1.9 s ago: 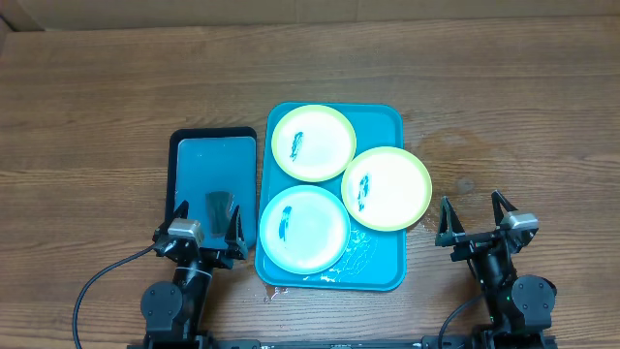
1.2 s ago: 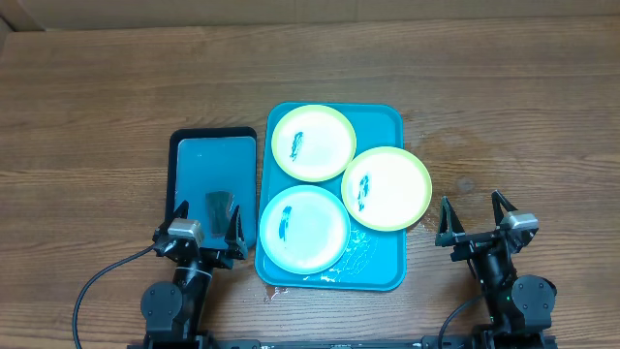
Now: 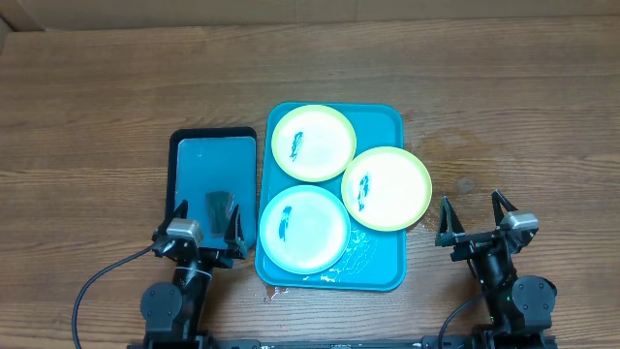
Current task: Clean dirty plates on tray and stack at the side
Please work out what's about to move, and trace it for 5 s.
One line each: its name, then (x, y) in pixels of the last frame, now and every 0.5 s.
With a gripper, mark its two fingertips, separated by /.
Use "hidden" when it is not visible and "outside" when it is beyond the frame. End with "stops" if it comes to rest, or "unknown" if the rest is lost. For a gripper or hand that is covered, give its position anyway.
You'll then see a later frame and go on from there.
dark sponge: (220, 212) (220, 212) (220, 212) (220, 212) (220, 212) (220, 212) (220, 211) (221, 209) (222, 207) (218, 201) (289, 207)
robot's left gripper: (188, 203)/(237, 207) (177, 194)/(227, 199) (169, 193)/(223, 184) (175, 207)/(227, 195) (153, 217)/(206, 198) (159, 214)/(206, 194) (216, 218)/(229, 213) (219, 216)/(219, 216) (221, 209)/(222, 209) (220, 197)/(220, 197) (292, 205)/(292, 205)
robot's right gripper: (444, 198)/(492, 192) (424, 217)/(467, 198) (433, 184)/(478, 179) (362, 217)/(405, 211) (341, 228)/(359, 227) (348, 225)/(349, 225) stops

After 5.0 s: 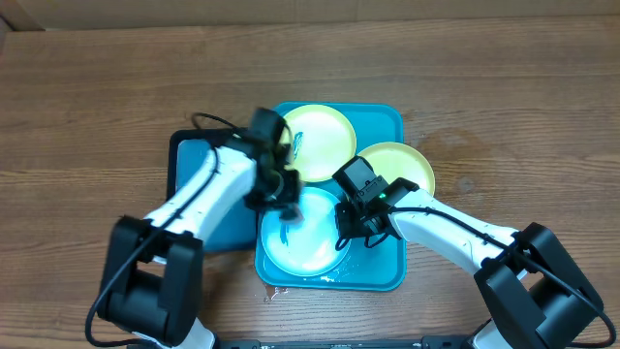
light blue plate: (305, 231) (305, 232) (309, 233) (314, 237) (313, 236) (312, 226) (312, 223) (311, 227) (306, 225) (305, 218) (310, 216)
yellow-green plate: (314, 142) (314, 142) (314, 142) (314, 142) (314, 142) (315, 139) (316, 138) (316, 139) (316, 139) (318, 135) (322, 129)
dark sponge: (289, 207) (293, 218) (289, 218) (304, 225) (307, 235) (295, 217) (301, 219) (311, 240) (286, 234) (285, 209) (310, 201)
robot's left gripper: (292, 205)/(292, 205) (285, 218)/(285, 218) (296, 217)/(296, 217) (306, 237)/(307, 237) (295, 246)/(296, 246) (266, 227)/(267, 227) (312, 224)/(312, 224) (314, 252)/(314, 252) (280, 237)/(281, 237) (270, 207)/(271, 207) (328, 202)/(328, 202)

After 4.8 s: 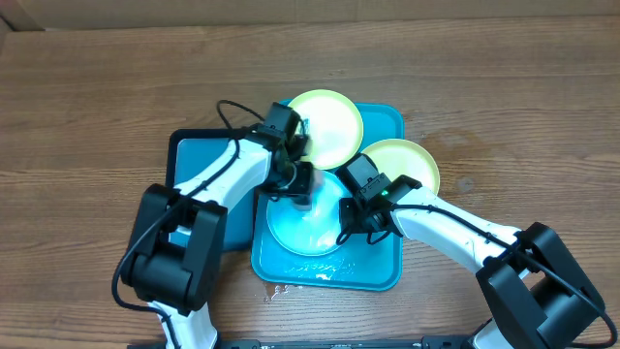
light blue plate: (310, 212) (309, 221) (307, 225) (307, 226) (310, 228) (293, 196) (247, 151) (208, 167) (198, 169) (207, 163) (211, 162)
dark sponge: (305, 192) (316, 215) (290, 224) (240, 205) (213, 198) (216, 206) (215, 205) hidden hidden hidden hidden
robot's left gripper: (309, 192)/(309, 192) (328, 223)/(328, 223) (284, 228)/(285, 228) (237, 189)/(238, 189) (207, 204)/(211, 202) (176, 187)/(215, 171) (142, 172)/(196, 149) (132, 185)/(192, 162) stops
robot's right gripper: (354, 221)/(354, 221) (354, 221)/(354, 221) (352, 223)/(352, 223) (351, 224)/(352, 224) (353, 226)/(353, 226) (341, 179)/(341, 179) (275, 137)/(275, 137) (247, 154)/(247, 154) (251, 156)/(251, 156) (257, 152)/(257, 152) (262, 151)/(262, 151)

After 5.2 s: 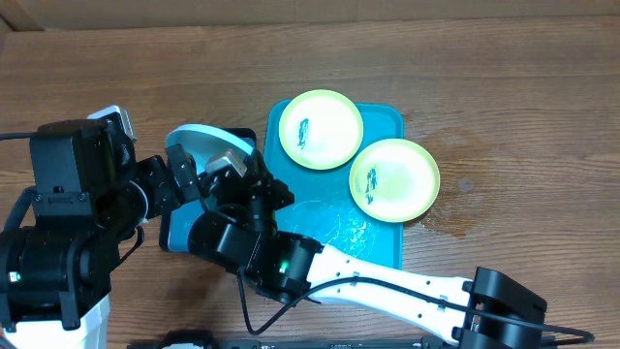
light blue plate: (211, 162) (208, 160) (225, 167) (305, 164) (480, 149) (486, 178) (475, 179) stops
yellow-green plate: (394, 180) (394, 180) (394, 180) (394, 180) (394, 180) (394, 180) (394, 180) (395, 181) (397, 186) (355, 213) (333, 224)
robot's left gripper: (133, 184)/(192, 161) (133, 184)/(192, 161) (132, 183)/(192, 160) (132, 183)/(192, 160) (132, 183)/(192, 160) (132, 185)/(192, 161) (132, 185)/(192, 161) (132, 186)/(193, 164) (132, 186)/(193, 165) (143, 192)/(202, 176) (173, 199)/(223, 185)
robot's right gripper: (259, 154)/(259, 154) (256, 153)/(256, 153) (263, 164)/(263, 164) (355, 109)/(355, 109) (554, 167)/(554, 167) (506, 214)/(506, 215) (464, 172)/(482, 186) (434, 185)/(441, 188) (437, 195)/(437, 195) (392, 212)/(392, 212) (372, 219)/(385, 219)

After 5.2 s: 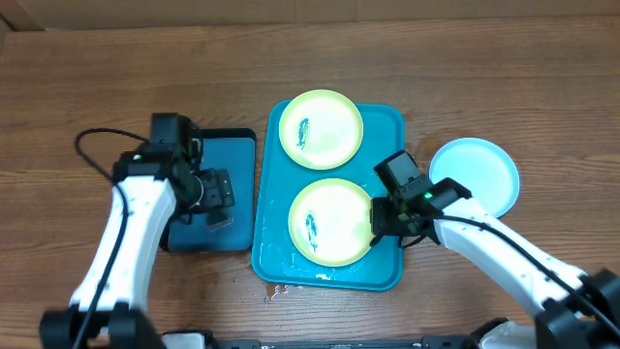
dark sponge: (215, 205) (215, 203) (214, 199) (216, 182) (219, 163) (250, 158) (311, 192) (317, 208) (332, 215) (324, 220) (325, 215)
robot's left gripper: (187, 209)/(228, 197) (217, 208)/(217, 208) (214, 198)/(215, 198) (220, 207)/(221, 207) (210, 171)/(210, 171) (254, 155)/(255, 155) (324, 203)/(325, 203) (305, 210)/(305, 210) (345, 210)/(345, 210) (319, 229)/(319, 229) (299, 197)/(299, 197)
robot's right gripper: (374, 221)/(390, 221) (378, 216)/(394, 217) (379, 217)/(395, 217) (381, 215)/(399, 216) (381, 205)/(405, 207) (377, 217)/(377, 217) stops

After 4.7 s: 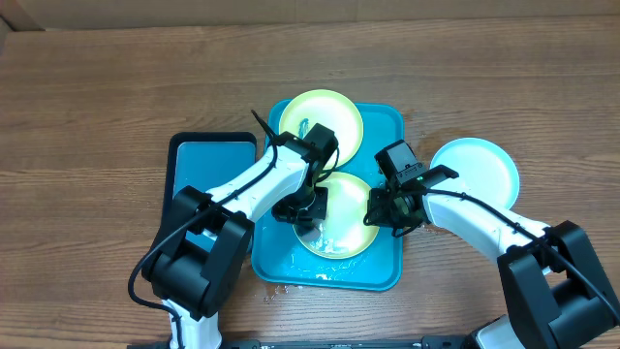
yellow-green plate: (336, 215) (338, 210) (339, 207) (337, 212) (336, 211) (336, 211) (337, 212) (339, 213) (272, 193) (216, 176) (213, 176)
dark sponge: (309, 222) (335, 211) (356, 208) (314, 219) (312, 202) (262, 197) (223, 197) (224, 215) (223, 215) (223, 215) hidden
robot's left gripper: (301, 221)/(302, 221) (324, 190)/(324, 190) (360, 214)/(360, 214) (310, 220)/(310, 220) (319, 200)/(320, 200) (334, 217)/(334, 217) (207, 191)/(207, 190) (205, 215)/(227, 207) (151, 169)/(201, 147) (124, 181)/(184, 155) (126, 182)/(186, 156)
robot's right gripper: (379, 217)/(379, 217) (380, 215)/(380, 215) (381, 215)/(382, 215) (380, 216)/(380, 216) (380, 215)/(380, 215) (380, 216)/(380, 216) (380, 216)/(381, 216) (384, 219)/(384, 219) (331, 153)/(332, 152) (262, 162)/(262, 162) (259, 171)/(259, 171)

